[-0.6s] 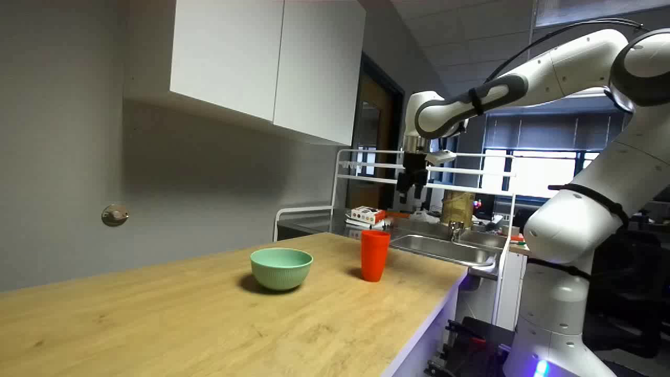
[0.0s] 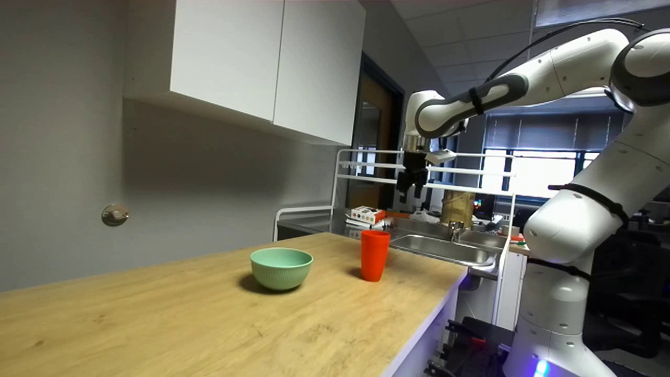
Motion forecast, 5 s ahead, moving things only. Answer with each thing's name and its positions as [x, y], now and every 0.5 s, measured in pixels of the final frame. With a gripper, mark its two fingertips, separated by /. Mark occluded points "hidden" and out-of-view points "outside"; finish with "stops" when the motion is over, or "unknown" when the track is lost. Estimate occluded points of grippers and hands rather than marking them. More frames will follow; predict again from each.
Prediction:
red plastic cup: [374, 254] [374, 254] [374, 254] [374, 254] [374, 254] [374, 254] [374, 253] [362, 243] [350, 231] [335, 224] [324, 231]
gripper: [416, 197]/[403, 202] [414, 199]/[401, 205] [408, 207]/[394, 212] [399, 212]/[385, 217] [394, 225]/[381, 231] [388, 236]/[377, 243] [379, 240]/[376, 243] [369, 230]/[369, 231] [358, 219]/[357, 220] [342, 211]/[342, 212] [330, 216]/[329, 217]

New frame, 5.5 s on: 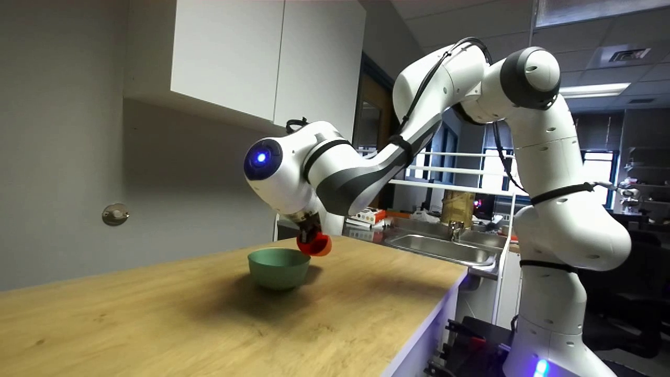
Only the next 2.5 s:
red plastic cup: [314, 243] [299, 225] hidden hidden hidden [304, 188]
gripper: [319, 225]/[318, 227] [305, 207]/[305, 208] [298, 191]/[297, 192] [302, 184]/[301, 185] [305, 179]/[305, 180] unknown

